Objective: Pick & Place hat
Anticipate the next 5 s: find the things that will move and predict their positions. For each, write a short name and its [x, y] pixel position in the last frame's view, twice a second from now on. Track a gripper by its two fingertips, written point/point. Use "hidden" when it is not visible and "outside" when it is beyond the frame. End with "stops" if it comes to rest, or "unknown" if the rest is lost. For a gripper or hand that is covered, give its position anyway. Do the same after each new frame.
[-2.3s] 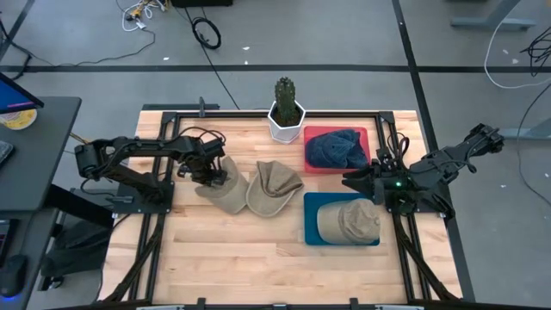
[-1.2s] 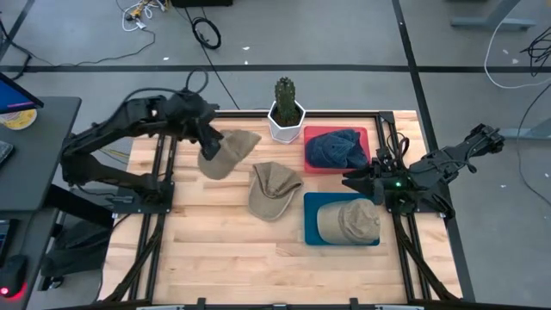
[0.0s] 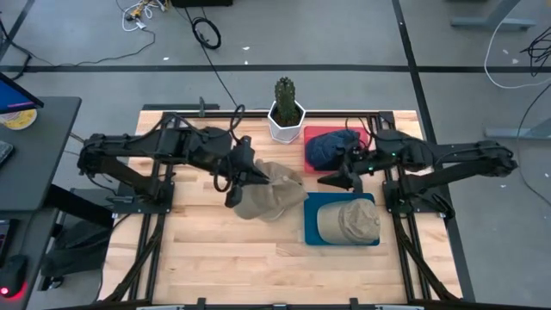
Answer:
beige baseball cap: [268, 199] [273, 203] [277, 204] [284, 205] [294, 208] [304, 210] [319, 198] [333, 185] [337, 187] [340, 193] [340, 205]
robot's left gripper: [268, 180]/[268, 181] [273, 187]/[273, 188] [275, 187]/[275, 188] [279, 188]/[279, 189] [280, 180]/[279, 184] [265, 173]/[266, 180] [253, 149]/[257, 156] [252, 141]/[257, 147] [251, 139]/[256, 145] [250, 135]/[255, 141] [250, 134]/[255, 140]
robot's right gripper: [319, 181]/[315, 170] [302, 192]/[292, 180] [300, 195]/[288, 188] [298, 196]/[292, 192] [297, 197]/[297, 196] [307, 195]/[306, 194] [329, 175]/[329, 175] [334, 168]/[334, 168] [340, 167]/[340, 167] [341, 170]/[341, 171] [332, 185]/[333, 185]

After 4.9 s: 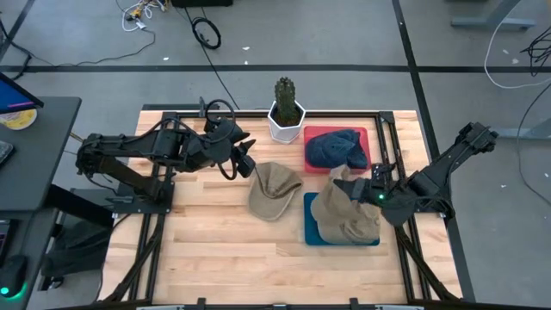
beige baseball cap: [340, 202] [339, 211] [339, 213] [338, 215] [339, 216] [340, 217] [340, 218] [341, 219] [342, 221] stops
robot's left gripper: [250, 134]/[255, 140] [250, 134]/[255, 140] [250, 134]/[255, 140] [250, 134]/[255, 140] [250, 134]/[255, 140] [250, 134]/[255, 140] [250, 134]/[256, 140] [251, 134]/[256, 139] [251, 134]/[256, 139] [250, 134]/[255, 140] [238, 152]/[243, 156]
robot's right gripper: [334, 181]/[335, 181] [330, 189]/[331, 189] [325, 196]/[325, 196] [330, 204]/[331, 203] [334, 211]/[335, 210] [346, 206]/[347, 205] [341, 213]/[342, 213] [347, 215]/[348, 214] [351, 221]/[353, 219] [350, 221]/[361, 216] [356, 215]/[364, 212]

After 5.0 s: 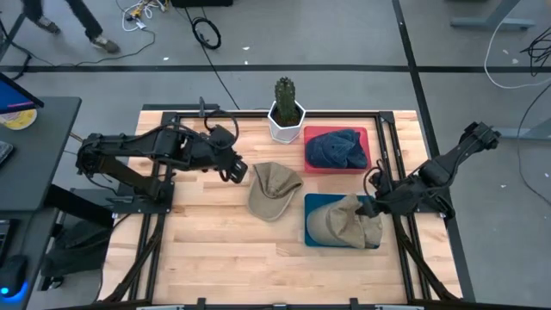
beige baseball cap: [274, 189] [274, 189] [274, 189] [274, 189] [274, 189] [274, 189] [278, 176] [285, 146] [281, 140] [279, 136] [280, 133]
robot's left gripper: [236, 153]/[242, 157] [225, 170]/[236, 174] [238, 187]/[252, 187] [243, 187]/[256, 189] [250, 192]/[261, 194] [253, 199]/[258, 199] [260, 189]/[261, 189] [258, 156]/[259, 157] [252, 140]/[252, 141] [252, 133]/[252, 134] [253, 129]/[254, 130]
robot's right gripper: [356, 213]/[363, 211] [347, 200]/[351, 197] [345, 198]/[349, 192] [345, 196]/[349, 190] [343, 191]/[348, 186] [342, 189]/[347, 184] [342, 189]/[347, 184] [339, 186]/[342, 183] [335, 165]/[335, 166] [335, 146]/[331, 153] [319, 145]/[313, 158]

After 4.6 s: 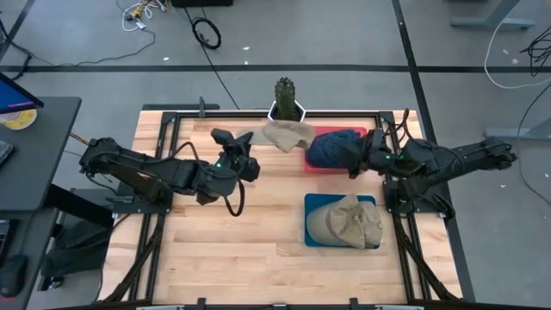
beige baseball cap: [279, 135] [281, 133] [283, 141] [283, 141] [287, 145] [317, 147] [338, 186] [340, 213] [341, 216] [340, 220] [339, 222]
robot's left gripper: [252, 133]/[253, 133] [253, 128]/[254, 129] [255, 136]/[255, 136] [255, 136]/[255, 136] [248, 134]/[253, 140] [238, 145]/[247, 156] [232, 147]/[241, 157] stops
robot's right gripper: [334, 143]/[330, 151] [315, 147]/[309, 162] [312, 132]/[304, 147] [309, 137]/[309, 138] [316, 130]/[316, 130] [335, 121]/[335, 121] [337, 167]/[337, 167] [336, 197]/[336, 197] [335, 206]/[335, 206] [325, 210]/[325, 210] [321, 214]/[321, 214]

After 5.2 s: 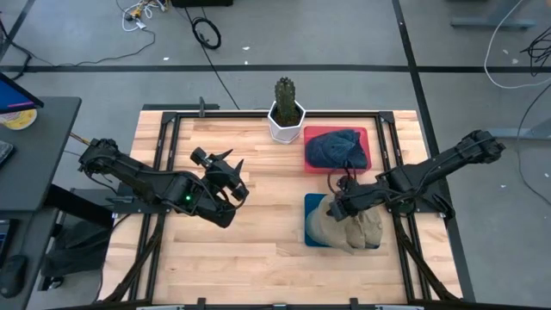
robot's right gripper: [327, 214]/[327, 214] [345, 215]/[345, 215] [343, 221]/[343, 221] [343, 222]/[343, 222] [341, 223]/[342, 223] [345, 227]/[348, 226] [351, 227]/[353, 227] [359, 230]/[361, 230] [350, 227]/[355, 226] [359, 226]/[365, 224] [383, 204]/[388, 200]

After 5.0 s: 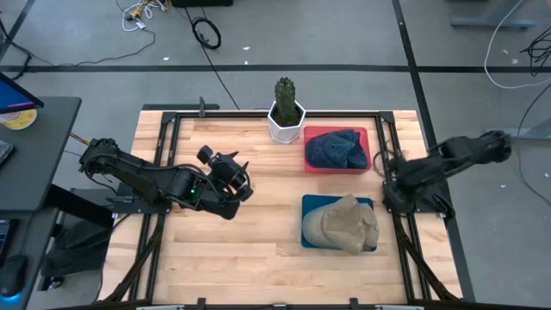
robot's left gripper: [238, 152]/[248, 161] [260, 163]/[261, 164] [287, 155]/[287, 156] [266, 142]/[266, 142] [233, 150]/[233, 150] [218, 156]/[218, 156] [211, 159]/[211, 159] [205, 160]/[205, 160] [213, 167]/[213, 167] stops
robot's right gripper: [383, 204]/[388, 200] [388, 194]/[391, 189] [389, 186]/[393, 180] [384, 184]/[387, 177] [383, 183]/[387, 177] [383, 182]/[387, 176] [383, 182]/[387, 176] [382, 182]/[387, 176] [382, 182]/[387, 176] [384, 185]/[388, 180] [390, 171]/[390, 171]

